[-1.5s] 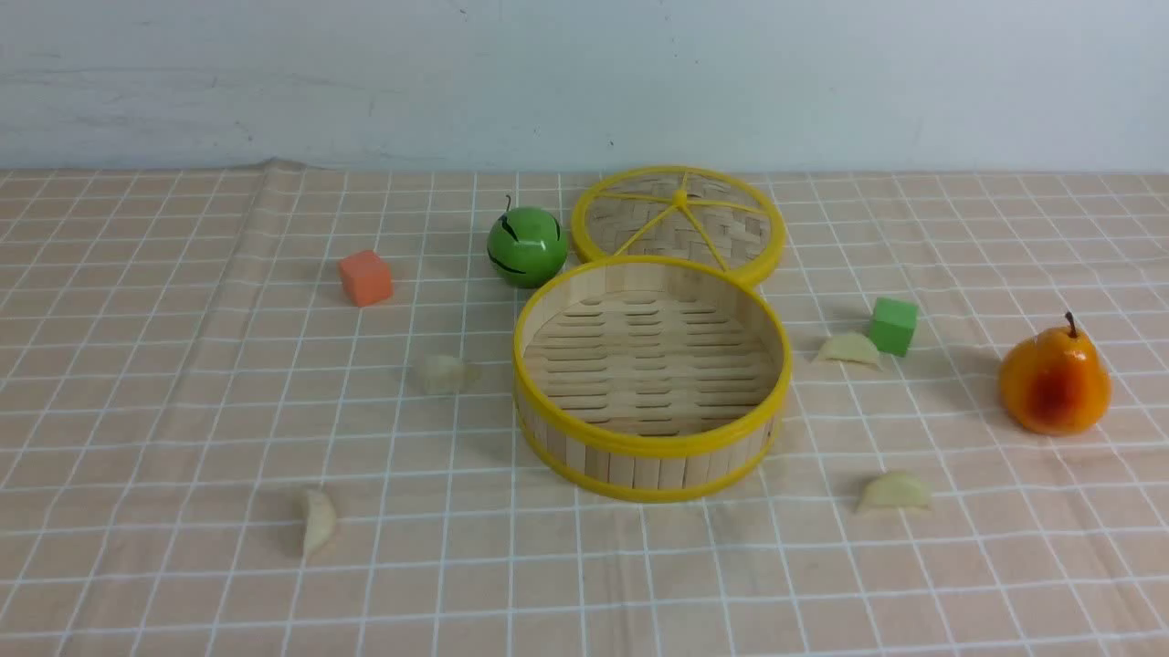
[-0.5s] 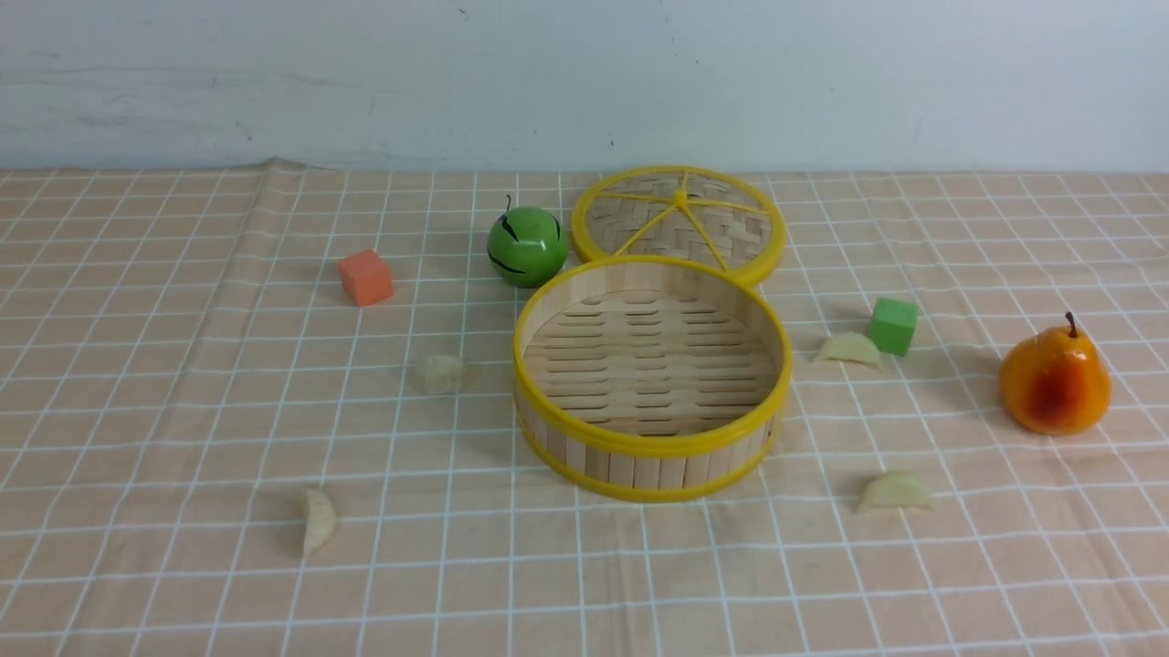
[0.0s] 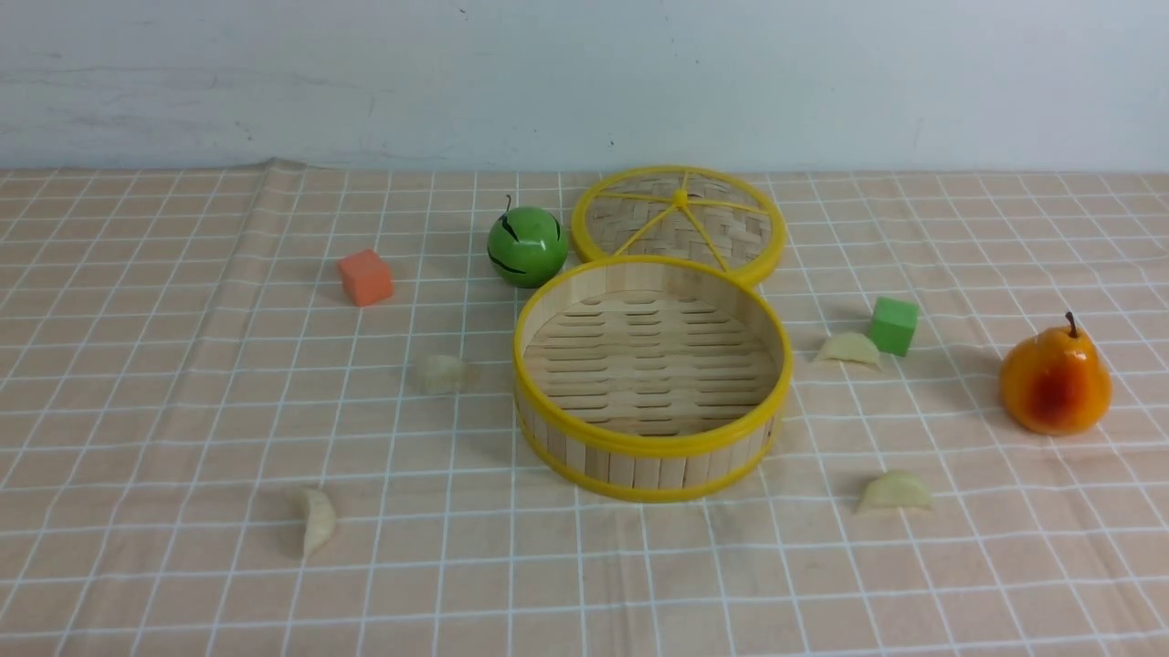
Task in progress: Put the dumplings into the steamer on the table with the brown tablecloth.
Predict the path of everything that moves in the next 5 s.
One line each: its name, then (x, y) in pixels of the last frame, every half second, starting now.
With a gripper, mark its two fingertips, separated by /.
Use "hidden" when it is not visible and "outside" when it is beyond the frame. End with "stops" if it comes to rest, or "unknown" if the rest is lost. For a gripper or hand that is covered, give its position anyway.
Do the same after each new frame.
white dumpling: (318, 522) (318, 522) (318, 522) (318, 522) (319, 523) (320, 524) (505, 406) (586, 381) (588, 400) stops
robot's left gripper: outside outside outside (86, 364)/(86, 364) (287, 498)/(295, 498) (322, 506)/(362, 504) (527, 325)/(555, 327) (584, 394)/(625, 396) (429, 275)/(493, 281) (413, 368)/(466, 347) (421, 376)/(463, 368)
robot's right gripper: outside outside outside outside outside outside (925, 637)/(928, 634) (920, 639)/(924, 636) stops

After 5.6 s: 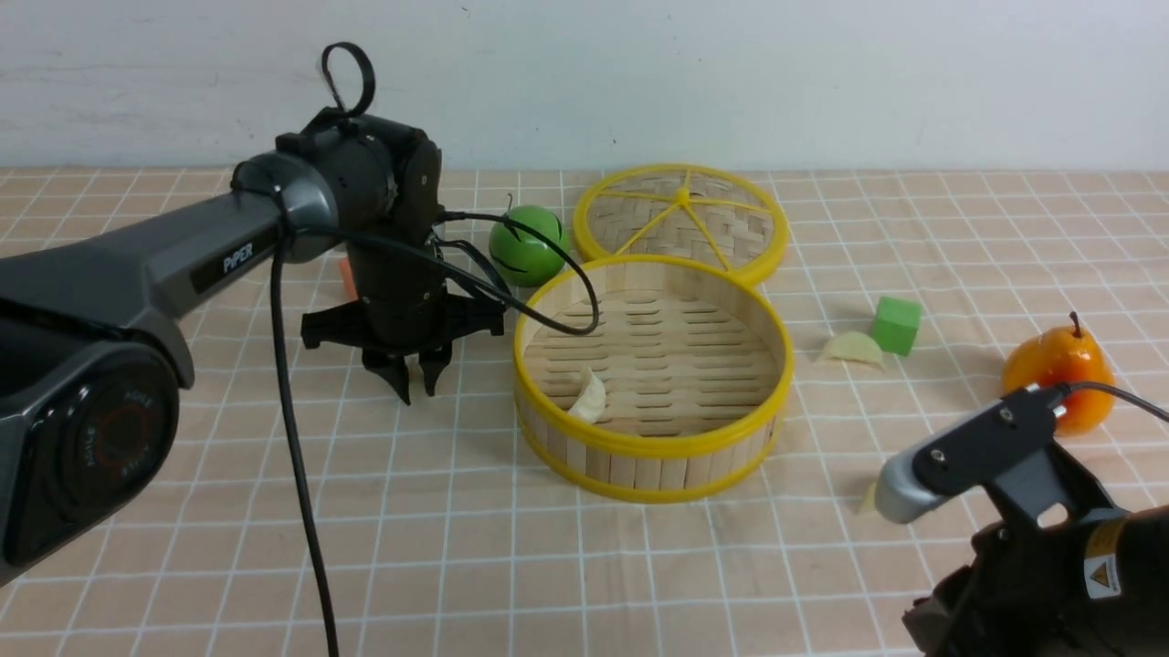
white dumpling: hidden (407, 372) (502, 276) (544, 305) (585, 335) (594, 341) stops
pale green dumpling: (895, 491) (895, 491) (895, 491) (895, 491) (895, 491) (895, 491) (895, 491) (906, 497) (922, 524) (919, 535) (827, 427)
robot's left gripper: (412, 386)/(433, 384) (400, 380)/(426, 380) (505, 267)/(532, 268) (581, 326)/(614, 330) (519, 182)/(572, 187) (231, 54)/(231, 54) (60, 578)/(60, 578) (86, 594)/(86, 594) (89, 579)/(89, 579) stops
robot's right gripper: (911, 632)/(922, 624) (910, 632)/(922, 623) (909, 632)/(922, 623) (911, 636)/(925, 626) outside/(946, 645) (924, 477)/(989, 467) (879, 495)/(921, 458) (856, 503)/(891, 471) (872, 495)/(889, 480) (874, 536)/(908, 507) (845, 476)/(870, 461)

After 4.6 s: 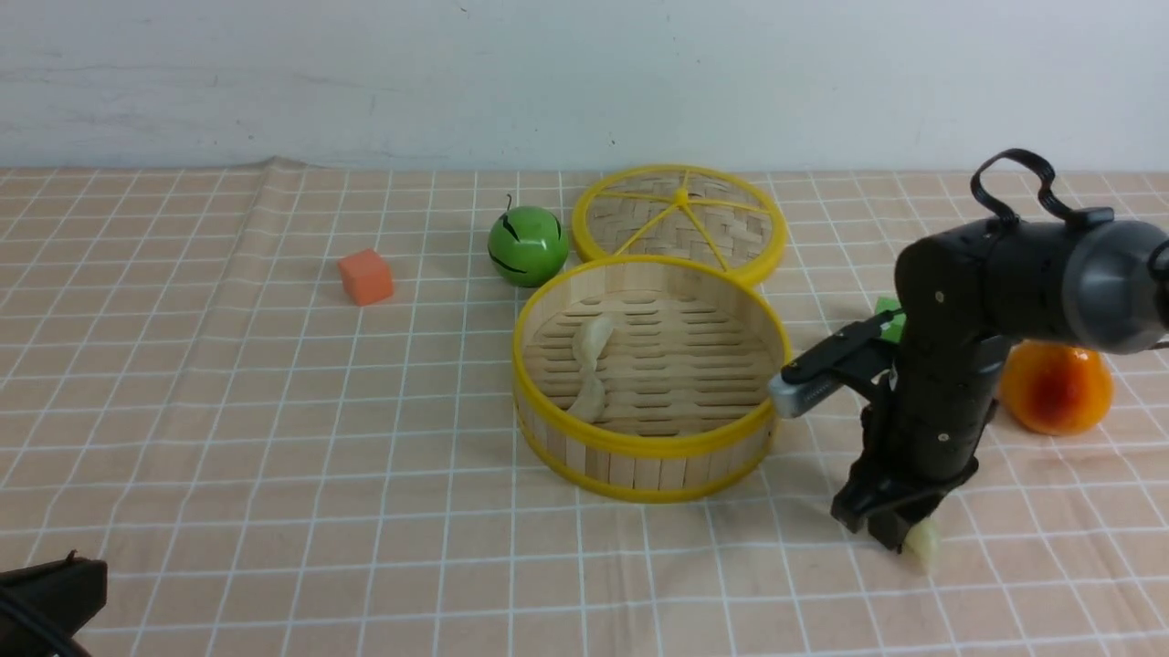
pale green dumpling: (919, 538) (793, 387) (694, 405) (672, 404) stops
pale green dumpling: hidden (849, 349) (849, 349) (849, 349) (852, 351) (869, 378) (890, 411) (912, 442) (918, 443) (916, 427) (858, 352)
robot's left gripper: (89, 579)/(89, 579) (89, 559)/(89, 559) (82, 565)/(85, 566) (83, 559)/(87, 560) (79, 543)/(83, 544) (71, 539)/(77, 541) (71, 541)/(78, 543) (70, 541)/(79, 543) (69, 540)/(80, 544) (75, 546)/(87, 550) (74, 546)/(89, 550)
robot's right gripper: (879, 539)/(903, 519) (777, 389)/(803, 376) (645, 397)/(667, 379) (699, 284)/(746, 252) (806, 331)/(852, 308) (819, 381)/(844, 365) (847, 380)/(850, 379) (870, 415)/(926, 392) (886, 437)/(940, 423) (884, 430)/(907, 425) (856, 351)/(878, 347)

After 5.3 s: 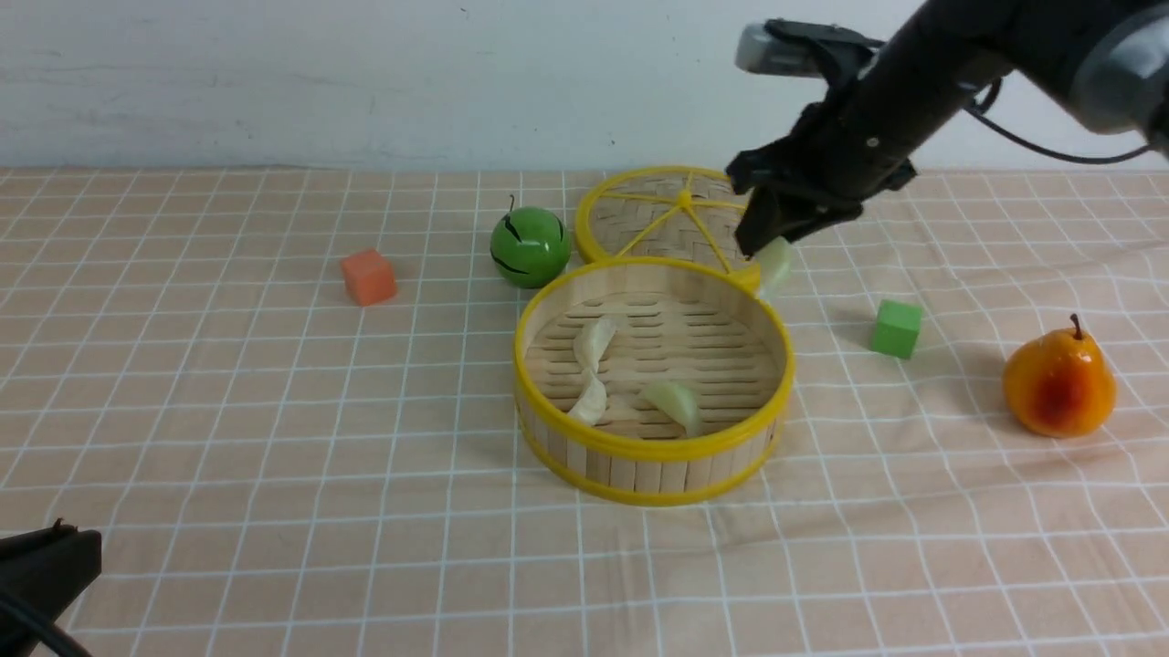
pale green dumpling: (773, 263) (667, 347) stops
robot's left gripper: (74, 546)/(89, 550) (73, 546)/(90, 551) (72, 574)/(90, 578) (84, 555)/(103, 560) (51, 549)/(74, 556) (66, 524)/(92, 532) (65, 523)/(94, 532) stops
robot's right gripper: (734, 243)/(755, 242) (642, 339)/(669, 328) (765, 18)/(815, 9) outside (1152, 408)/(1153, 407) outside outside outside outside outside outside

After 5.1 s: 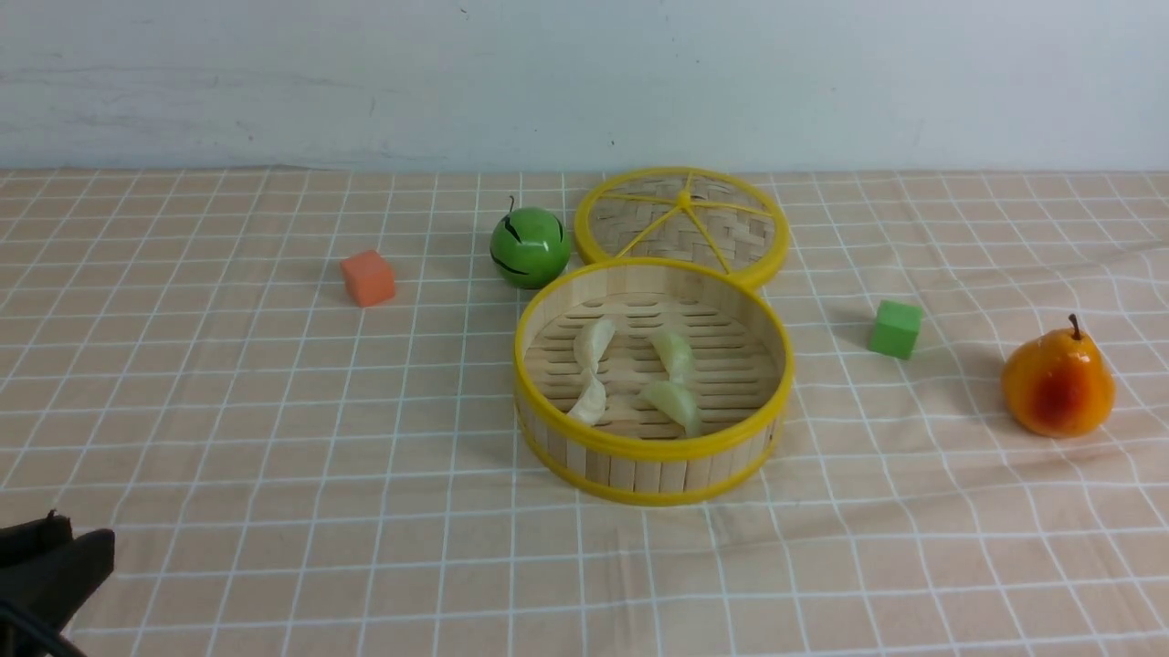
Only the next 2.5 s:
robot's left gripper: (63, 533)/(102, 545) outside outside outside stops

